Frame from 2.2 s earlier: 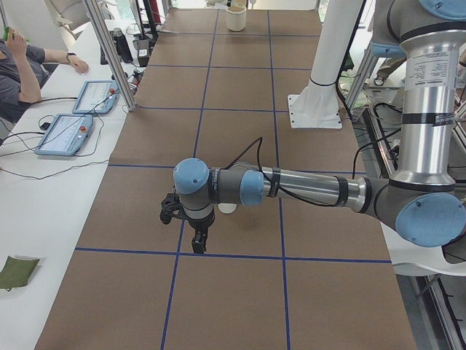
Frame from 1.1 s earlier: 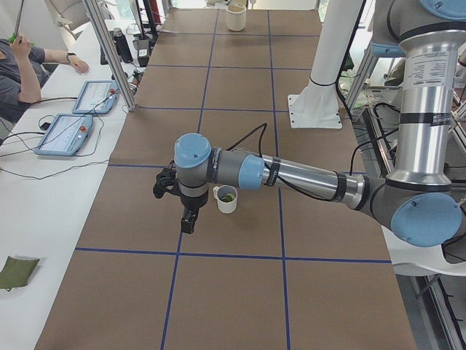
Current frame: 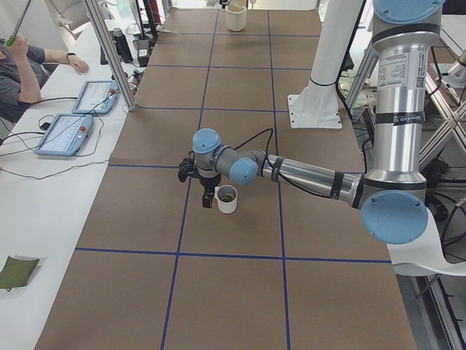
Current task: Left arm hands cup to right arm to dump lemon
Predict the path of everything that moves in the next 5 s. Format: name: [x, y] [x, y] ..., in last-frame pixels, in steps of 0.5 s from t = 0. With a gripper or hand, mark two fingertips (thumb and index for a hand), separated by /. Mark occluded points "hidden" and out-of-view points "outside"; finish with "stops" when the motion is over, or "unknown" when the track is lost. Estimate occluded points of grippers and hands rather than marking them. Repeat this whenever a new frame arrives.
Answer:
white cup with handle: [226, 200] [226, 200] [226, 200] [226, 198] [226, 192] [207, 168] [192, 152] [185, 135] [187, 119] [188, 107] [189, 95]
yellow-green lemon: [227, 199] [227, 199] [227, 199] [227, 197] [227, 189] [208, 166] hidden hidden hidden hidden hidden
human hand on the left: [10, 43]/[16, 36] [9, 44]/[15, 37] [9, 44]/[15, 37] [9, 44]/[15, 37] [9, 43]/[15, 37] [11, 40]/[16, 32] [8, 40]/[6, 30] [5, 41]/[1, 31] stops
robot's left gripper: [209, 207]/[215, 187] [215, 207]/[221, 189] [218, 208]/[223, 193] [221, 206]/[224, 199] [222, 197]/[223, 196] [204, 173]/[204, 173] [191, 152]/[191, 152] [187, 139]/[187, 138] [192, 120]/[191, 120] [192, 104]/[191, 104] [195, 94]/[194, 93]
robot's right gripper: [225, 10]/[222, 6] [224, 10]/[222, 7] [224, 11]/[222, 8] [225, 13]/[221, 9] [224, 14]/[220, 10] [220, 12]/[216, 9] [207, 21]/[202, 16] [201, 40]/[197, 33] [204, 51]/[198, 43] [212, 63]/[204, 54] [220, 72]/[211, 61]

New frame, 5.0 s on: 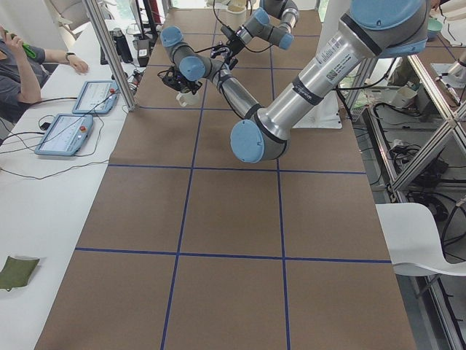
white cup with handle: [189, 95] [194, 89] [199, 83] [205, 78] [210, 78] [212, 77] [213, 76] stops
human hand on the left: [9, 39]/[1, 28] [9, 38]/[1, 28] [10, 38]/[1, 27] [11, 38]/[4, 28] [14, 39]/[11, 29] [13, 40]/[13, 31] [11, 40]/[11, 33] [9, 40]/[7, 34] [6, 41]/[3, 34] [6, 41]/[4, 32] [8, 41]/[9, 29]
robot's left gripper: [195, 94]/[194, 93] [200, 86]/[199, 86] [206, 81]/[206, 80] [211, 78]/[210, 78] [217, 78]/[216, 77] [218, 76]/[218, 75] [219, 75]/[219, 75] stops

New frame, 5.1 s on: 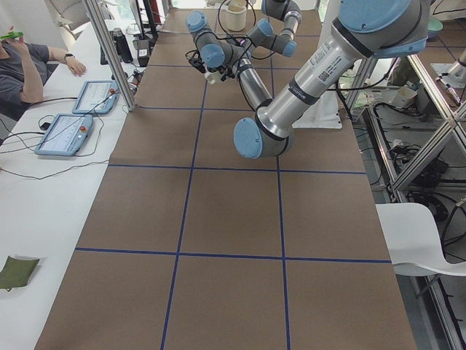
white cup with handle: [216, 73] [216, 73] [216, 72] [214, 69] [212, 65] [215, 51] [221, 31] [228, 12] [231, 8] [234, 5] [235, 4]
human hand on the left: [9, 42]/[11, 28] [7, 42]/[9, 29] [5, 42]/[7, 30] [6, 43]/[5, 32] [6, 43]/[3, 35] [9, 42]/[6, 36] [13, 42]/[12, 35] [17, 41]/[17, 34] [16, 41]/[16, 33] stops
robot's left gripper: [222, 73]/[222, 73] [223, 72]/[222, 72] [224, 71]/[223, 71] [228, 72]/[219, 65] [221, 77]/[209, 65] [214, 87]/[203, 75] [203, 100]/[195, 87] [194, 112]/[189, 98] stops
robot's right gripper: [222, 80]/[214, 69] [222, 80]/[214, 68] [221, 79]/[214, 69] [221, 79]/[214, 69] [216, 73]/[210, 64] [208, 57]/[207, 50] [218, 37]/[217, 32] [228, 19]/[227, 16] [231, 8]/[231, 8] [233, 5]/[234, 9] outside/[237, 6]

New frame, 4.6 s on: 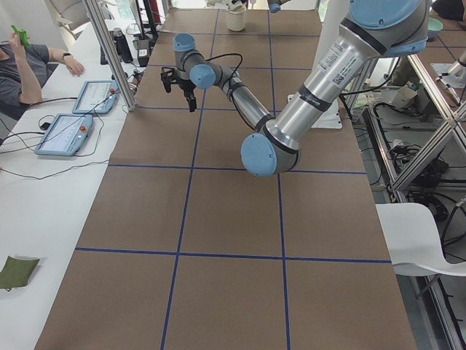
human hand on the right: [71, 73]/[78, 76] [71, 73]/[78, 76] [71, 73]/[78, 76] [71, 73]/[78, 76] [71, 73]/[78, 76] [71, 73]/[78, 76] [71, 73]/[78, 76] [71, 73]/[78, 76] [71, 73]/[78, 76] [56, 62]/[58, 62] [29, 43]/[26, 40]
robot's left gripper: [192, 112]/[187, 97] [192, 111]/[187, 97] [192, 110]/[187, 96] [190, 109]/[185, 94] [188, 107]/[184, 93] [185, 106]/[182, 91] [184, 102]/[181, 88] stops
robot's right gripper: [233, 4]/[235, 8] outside/[238, 6] outside/[239, 3] outside/[237, 1] outside outside outside outside outside outside/[237, 0] outside/[238, 3]

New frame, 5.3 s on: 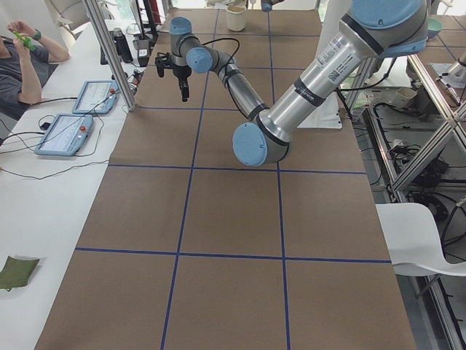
white cup with handle: hidden hidden [202, 1] [197, 8] [193, 24] [199, 40] hidden hidden hidden hidden hidden
human hand on the left: [17, 42]/[17, 36] [23, 44]/[27, 37] [30, 45]/[38, 38] [37, 47]/[47, 40] [43, 47]/[52, 42] [43, 43]/[51, 37] [35, 37]/[41, 29] [32, 35]/[37, 28] [32, 35]/[37, 28] [31, 35]/[36, 28] [26, 35]/[30, 28]
human hand on the right: [15, 32]/[7, 28] [16, 31]/[9, 26] [20, 29]/[13, 23] [24, 26]/[17, 19] [27, 24]/[21, 17] [28, 23]/[23, 16] [30, 23]/[25, 15] stops
robot's left gripper: [185, 101]/[182, 87] [185, 103]/[182, 88] [185, 105]/[182, 91] [185, 106]/[182, 92] [186, 107]/[183, 93] [189, 99]/[186, 84] [195, 88]/[192, 72] [201, 79]/[196, 62] [205, 77]/[200, 60] [209, 73]/[205, 57] [212, 72]/[209, 60]
robot's right gripper: outside/[235, 3] outside outside [194, 12]/[193, 8] [190, 33]/[188, 24] [195, 53]/[193, 42] [203, 64]/[200, 51] [209, 69]/[207, 56] stops

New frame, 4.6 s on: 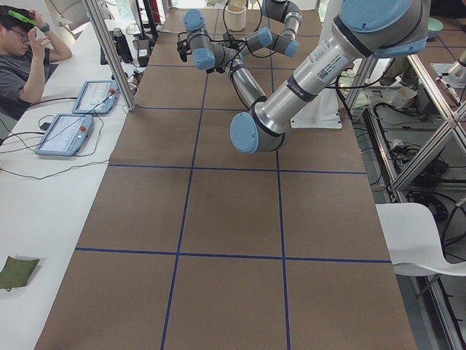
human hand on the left: [31, 35]/[36, 28] [25, 36]/[28, 27] [22, 37]/[25, 29] [21, 38]/[23, 31] [18, 39]/[21, 33] stops
robot's left gripper: [210, 73]/[206, 57] [212, 72]/[210, 62] [212, 70]/[211, 64] [213, 67]/[212, 62] [214, 69]/[213, 63] [214, 69]/[213, 63] [213, 66]/[213, 65] [212, 66]/[212, 65] [196, 66]/[196, 65] [173, 81]/[173, 80] [153, 113]/[153, 112]
robot's right gripper: [211, 70]/[208, 57] [211, 70]/[208, 57] [211, 70]/[208, 57] [211, 70]/[208, 57] [211, 70]/[208, 57] [211, 70]/[208, 57] [211, 70]/[208, 56] [212, 71]/[209, 56] [212, 70]/[208, 55] [208, 66]/[205, 52] [198, 53]/[196, 44]

